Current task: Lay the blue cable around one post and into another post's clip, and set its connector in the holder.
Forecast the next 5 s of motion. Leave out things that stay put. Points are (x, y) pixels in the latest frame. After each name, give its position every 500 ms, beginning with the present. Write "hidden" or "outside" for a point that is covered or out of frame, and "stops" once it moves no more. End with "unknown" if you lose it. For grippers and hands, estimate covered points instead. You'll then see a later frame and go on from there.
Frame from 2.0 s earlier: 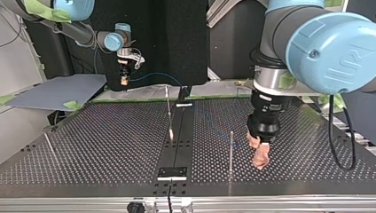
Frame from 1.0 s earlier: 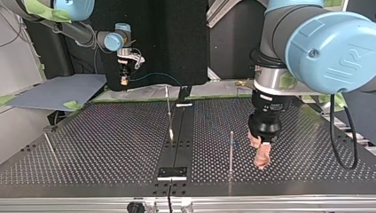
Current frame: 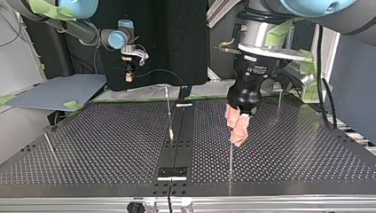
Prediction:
robot's left gripper: (237, 121) (215, 108) (198, 89) (190, 66) (188, 47) (197, 37) (198, 45) (190, 50) (177, 50) (171, 57) (170, 66)
robot's right gripper: (130, 77) (133, 75) (133, 79) (130, 80) (133, 80) (132, 83) (135, 84) (138, 83) stops

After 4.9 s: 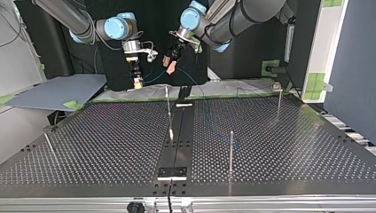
robot's left gripper: (169, 63) (169, 75) (174, 74) (179, 74) (179, 74) (177, 79) (179, 87) (182, 95) (182, 99) (186, 99) (186, 99)
robot's right gripper: (139, 84) (139, 85) (139, 85) (137, 84) (128, 82) (119, 87) (120, 87) (122, 89) stops

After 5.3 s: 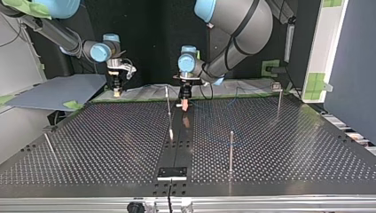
robot's left gripper: (185, 103) (186, 105) (186, 103) (186, 97) (180, 87) (180, 90) (179, 86) (173, 85) (172, 85) (166, 85) (165, 85)
robot's right gripper: (119, 92) (111, 99) (112, 97) (113, 97) stops

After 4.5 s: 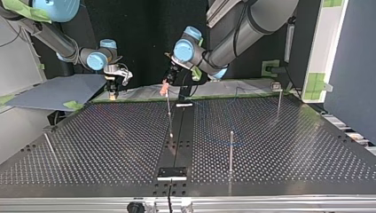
robot's left gripper: (166, 85) (165, 85) (167, 85) (167, 84) (174, 85) (176, 84) (185, 83) (194, 90) (203, 94) (218, 103) (235, 120)

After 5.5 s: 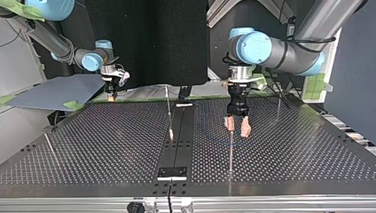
blue cable: (200, 114) (200, 114) (200, 114) (200, 114) (200, 114) (198, 115) (194, 115) (188, 116) (181, 117) (177, 117) (176, 117)
robot's left gripper: (237, 124) (241, 122) (239, 131) (237, 133) (246, 137) stops
robot's right gripper: (113, 97) (113, 97) (113, 96) (113, 96) (113, 97) (109, 98) (99, 111) (80, 124) (59, 131) (37, 129) (52, 115)

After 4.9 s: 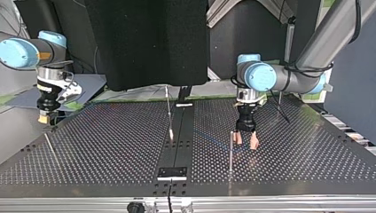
robot's right gripper: (48, 117) (52, 118) (54, 118) (55, 120) (49, 121) (49, 122) (47, 123) (48, 123) (50, 125) stops

